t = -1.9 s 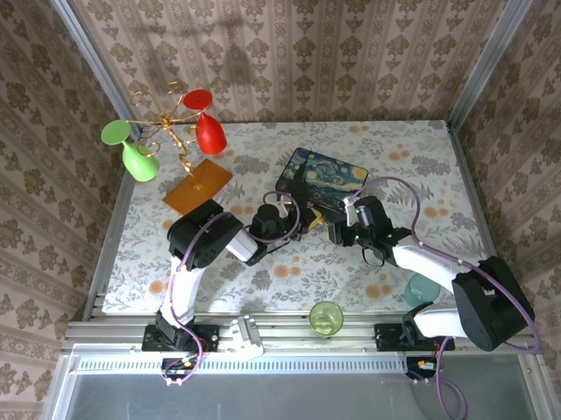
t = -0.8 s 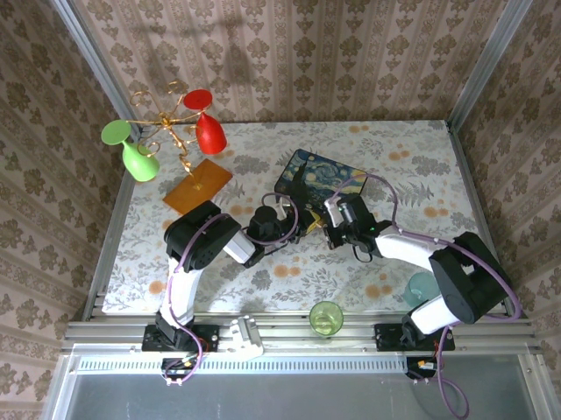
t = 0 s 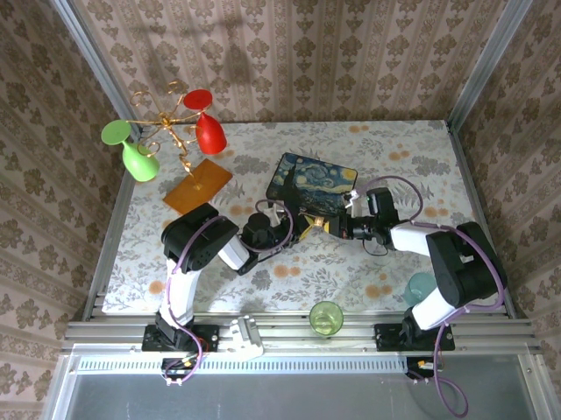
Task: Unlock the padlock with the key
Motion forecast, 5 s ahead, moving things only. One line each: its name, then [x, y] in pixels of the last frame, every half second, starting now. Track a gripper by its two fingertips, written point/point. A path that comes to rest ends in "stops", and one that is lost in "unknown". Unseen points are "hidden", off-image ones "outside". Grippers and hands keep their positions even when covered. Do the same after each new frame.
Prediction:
Starry Night box: [312, 186] [312, 186] [312, 186] [312, 186] [312, 184] [316, 182] [321, 178] [324, 177] stops
brass padlock: [315, 220] [313, 220] [310, 224] [309, 223] [310, 223] [313, 223] [316, 218] [320, 217] [319, 214] [318, 209] [321, 207]
small key: [325, 224] [323, 226] [319, 234] hidden hidden [314, 235] hidden hidden [309, 220] [308, 216] [310, 212]
robot's left gripper: [311, 225]/[313, 222] [302, 230]/[305, 227] [288, 228]/[292, 224] [281, 222]/[287, 220] [279, 218]/[285, 216] [282, 208]/[288, 206] [300, 179]/[311, 182] [301, 187]/[309, 191] stops
robot's right gripper: [325, 227]/[325, 227] [324, 228]/[325, 228] [322, 227]/[333, 225] [309, 229]/[322, 225] [310, 221]/[314, 219] [317, 218]/[317, 218] [318, 212]/[318, 212] [323, 212]/[323, 213] [321, 211]/[321, 212] [317, 206]/[317, 207] [341, 204]/[341, 204]

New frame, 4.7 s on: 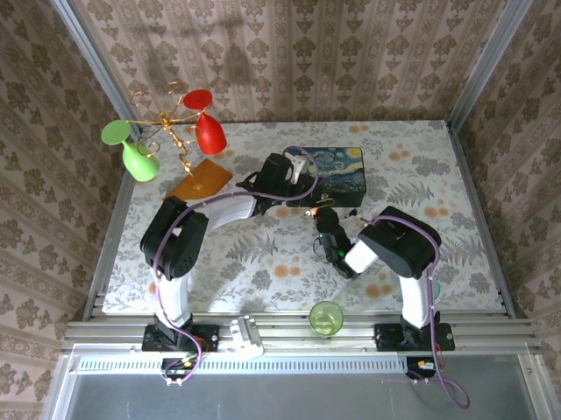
Starry Night box: [326, 177] [325, 177] [324, 178] [324, 178] [322, 177] [320, 176] [318, 175] [317, 175] [316, 174] stops
brass padlock: [319, 208] [323, 206] [326, 204] [326, 204] [326, 203] [326, 202] [327, 200] stops
small key: [308, 213] [311, 211] [314, 208] stops
robot's right gripper: [324, 207]/[324, 207] [346, 203]/[346, 204] [345, 203]/[352, 212] [332, 204]/[337, 210] [330, 199]/[334, 205] [338, 197]/[340, 202] [355, 193]/[358, 200] [345, 191]/[350, 198] [337, 183]/[343, 189] [332, 187]/[337, 192] [330, 185]/[333, 188]

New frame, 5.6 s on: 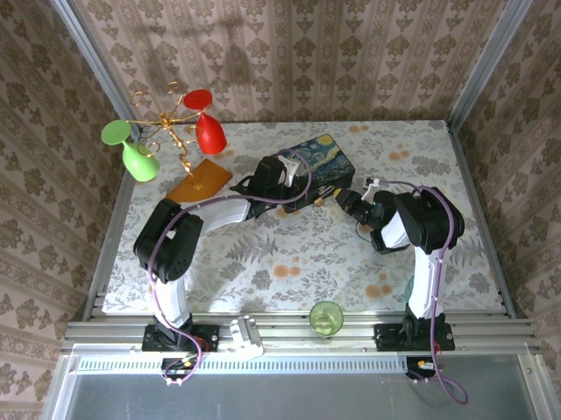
Starry Night box: [311, 173] [311, 173] [311, 173] [311, 173] [310, 173] [309, 172] [309, 172] [307, 174] [302, 178] [297, 181] [297, 183]
brass padlock: [323, 197] [323, 198] [323, 199] [323, 199] [321, 198] [320, 198] [319, 198] [318, 199] [317, 200] [316, 201] [313, 206]
small key: [314, 205] hidden hidden hidden [311, 205] [310, 205] hidden hidden hidden [308, 210] [304, 214]
robot's left gripper: [303, 193]/[304, 193] [303, 193]/[304, 193] [303, 193]/[304, 193] [303, 193]/[304, 193] [303, 194]/[304, 194] [303, 193]/[304, 194] [304, 194]/[304, 194] [303, 193]/[303, 194] [299, 200]/[300, 200] [292, 206]/[292, 206] [290, 208]/[290, 208]
robot's right gripper: [336, 191]/[337, 192] [329, 195]/[335, 200] [306, 209]/[323, 207] [308, 212]/[324, 207] [323, 202]/[332, 201] [330, 202]/[343, 202] [310, 208]/[330, 203] [309, 202]/[321, 200] [341, 190]/[351, 191] [340, 197]/[352, 202] [317, 200]/[327, 203]

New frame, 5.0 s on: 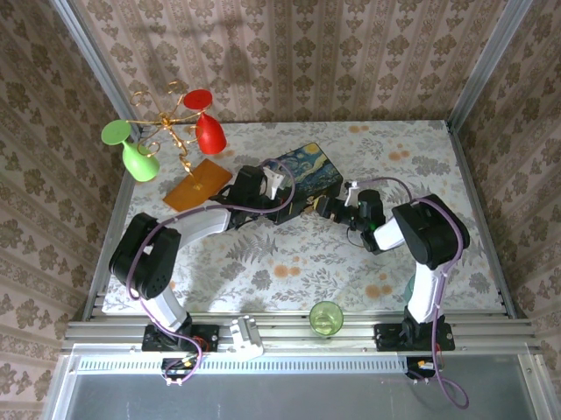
Starry Night box: [297, 183] [293, 183] [290, 183] [290, 183] [280, 184] [266, 186] [264, 188] [261, 188] [265, 187] [271, 184] [281, 182]
brass padlock: [313, 206] [309, 205] [310, 203] [310, 203] [303, 198] [297, 193] [295, 195] [292, 196] [293, 197] [299, 197] [307, 197]
small key: [304, 214] [301, 214] [301, 212] [302, 212] [298, 209] hidden [292, 207] [288, 207] hidden hidden hidden
robot's left gripper: [290, 208]/[290, 208] [290, 209]/[290, 209] [290, 209]/[290, 210] [290, 210]/[290, 210] [292, 211]/[292, 211] [293, 211]/[293, 211] [267, 168]/[295, 176] [253, 163]/[280, 171] [252, 169]/[279, 176] [261, 167]/[283, 174] [282, 171]/[300, 180]
robot's right gripper: [317, 200]/[328, 203] [314, 196]/[320, 197] [317, 198]/[319, 198] [312, 201]/[316, 202] [306, 192]/[310, 194] [302, 190]/[302, 191] [299, 196]/[308, 197] [293, 193]/[300, 194] [288, 206]/[296, 206] [284, 204]/[290, 205] [307, 198]/[309, 200]

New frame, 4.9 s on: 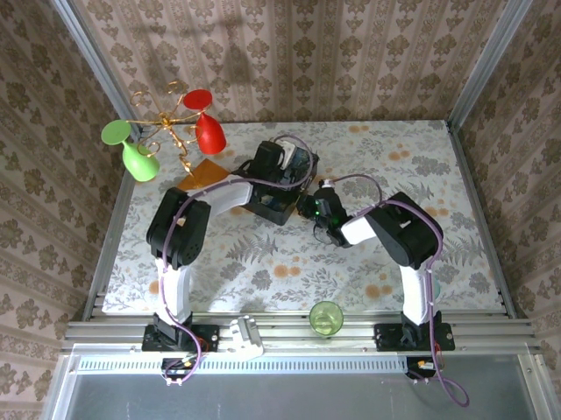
Starry Night box: [277, 182] [289, 182] [286, 187] [284, 188] [282, 187] [277, 189] [271, 191] [268, 191] [270, 190] stops
brass padlock: [303, 197] [320, 182] [316, 184] [316, 177] [315, 175] [306, 189] [298, 203] [292, 211] [292, 212] [291, 213] [313, 224]
small key: hidden hidden hidden hidden hidden hidden hidden [285, 221] [283, 221] [281, 221] [307, 233]
robot's left gripper: [278, 170]/[296, 178] [292, 178]/[309, 188] [288, 182]/[303, 193] [275, 185]/[293, 196] [258, 183]/[283, 188] [252, 177]/[278, 182] [251, 174]/[275, 179] [253, 174]/[277, 179] [271, 182]/[294, 192] [276, 183]/[293, 188] [276, 185]/[291, 190]
robot's right gripper: [301, 198]/[305, 200] [329, 182]/[330, 183] [319, 184]/[330, 190] [318, 171]/[324, 179] [313, 168]/[315, 176] [305, 184]/[306, 190] [294, 201]/[296, 203] [296, 206]/[297, 206] [296, 208]/[296, 208] [296, 207]/[296, 207] [309, 199]/[310, 199]

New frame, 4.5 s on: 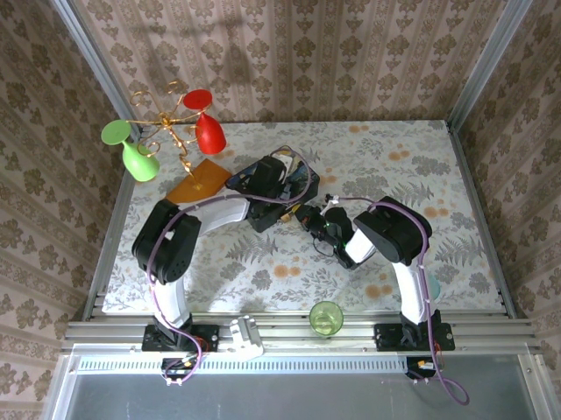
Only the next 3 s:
brass padlock: [291, 213] [313, 224] [335, 234] [357, 244] stops
small key: [281, 221] [307, 233] [333, 245] [359, 256] [366, 260] stops
robot's left gripper: [276, 183]/[293, 188] [276, 185]/[291, 190] [267, 180]/[286, 188] [262, 183]/[284, 194] [218, 213]/[245, 220] [162, 219]/[195, 218] [168, 206]/[198, 205]
robot's right gripper: [296, 207]/[296, 207] [310, 199]/[310, 199] [335, 202]/[335, 202] [357, 237]/[358, 237] [353, 229]/[369, 229] [380, 199]/[412, 202] [377, 199]/[407, 200]

